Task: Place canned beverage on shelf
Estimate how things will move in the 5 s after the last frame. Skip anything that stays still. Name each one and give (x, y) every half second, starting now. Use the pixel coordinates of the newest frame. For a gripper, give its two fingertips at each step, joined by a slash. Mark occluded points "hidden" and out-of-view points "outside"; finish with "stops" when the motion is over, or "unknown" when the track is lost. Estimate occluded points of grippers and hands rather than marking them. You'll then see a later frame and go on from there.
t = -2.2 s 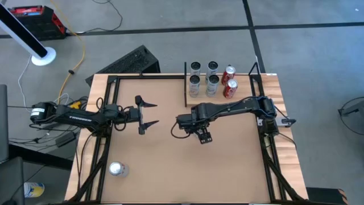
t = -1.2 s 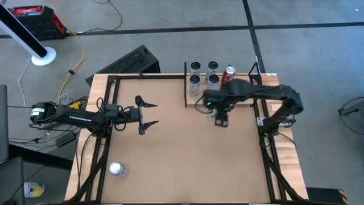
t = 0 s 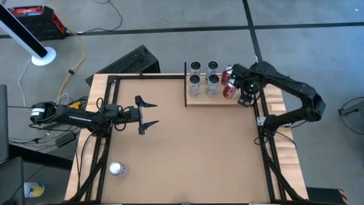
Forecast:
silver soda can: (238, 91) (239, 90) (240, 90) (240, 93) (240, 91) (240, 87) (241, 83) (242, 80) stops
robot's right gripper: (247, 99)/(251, 90) (247, 96)/(253, 86) (249, 96)/(255, 87) (249, 100)/(249, 100) (247, 95)/(247, 95) (249, 91)/(249, 90) (248, 85)/(248, 85) (248, 82)/(248, 82) stops

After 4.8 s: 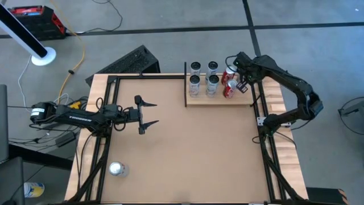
silver soda can: (119, 169) (119, 169) (119, 169) (119, 169) (119, 169) hidden hidden hidden hidden (197, 137) (195, 134)
robot's left gripper: (157, 105)/(159, 120) (163, 109)/(162, 123) (142, 128)/(143, 140) (123, 149)/(132, 157) (115, 160)/(127, 167) (112, 167)/(124, 172) (112, 167)/(124, 175) (114, 166)/(122, 174) (144, 155)/(150, 164) (192, 133)/(193, 144) (191, 126)/(191, 136)
robot's right gripper: (251, 81)/(251, 81) (232, 105)/(232, 104) (208, 148)/(208, 148) (194, 150)/(194, 149) (189, 146)/(189, 146) (189, 143)/(189, 143) (191, 148)/(190, 148) (199, 151)/(199, 151) (214, 149)/(214, 149) (221, 138)/(221, 138) (221, 138)/(221, 138)

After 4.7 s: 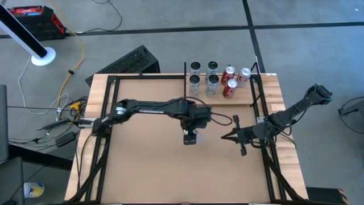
robot's left gripper: (193, 127)/(193, 138) (192, 127)/(191, 137) (191, 126)/(191, 138) (178, 112)/(179, 125) (157, 99)/(159, 114) (153, 112)/(154, 125) (145, 109)/(146, 122) (141, 111)/(142, 124) (143, 114)/(143, 126) stops
robot's right gripper: (221, 138)/(221, 138) (220, 139)/(220, 138) (218, 140)/(218, 140) (217, 140)/(217, 140) (216, 140)/(216, 139) (209, 143)/(209, 143) (207, 144)/(207, 144) (206, 142)/(206, 141) (202, 137)/(202, 135) (198, 135)/(199, 125) (196, 131)/(197, 121)

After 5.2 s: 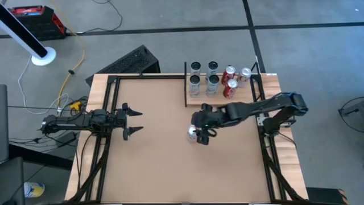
robot's right gripper: (193, 131)/(195, 121) (193, 134)/(194, 124) (194, 134)/(195, 124) (191, 134)/(192, 124) (189, 134)/(192, 122) (191, 139)/(194, 125) (192, 138)/(194, 124) (193, 138)/(195, 124) stops

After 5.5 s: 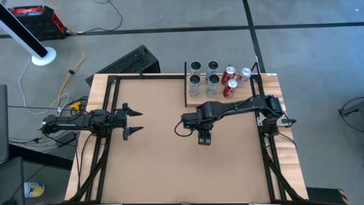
silver soda can: hidden hidden (239, 106) (243, 98) (246, 91) stops
robot's right gripper: (204, 135)/(205, 125) (214, 126)/(216, 116) (238, 112)/(242, 102) (246, 102)/(248, 92) (248, 94)/(250, 85) (248, 92)/(250, 84) (247, 93)/(250, 84) (245, 92)/(248, 83) stops

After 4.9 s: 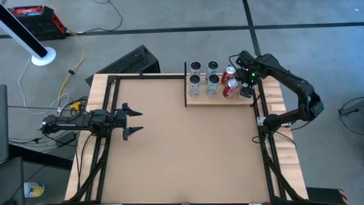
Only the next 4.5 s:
robot's right gripper: (244, 92)/(248, 82) (245, 88)/(249, 77) (232, 96)/(235, 88) (223, 114)/(223, 110) (219, 123)/(219, 123) (219, 125)/(219, 125) (219, 128)/(219, 127) stops

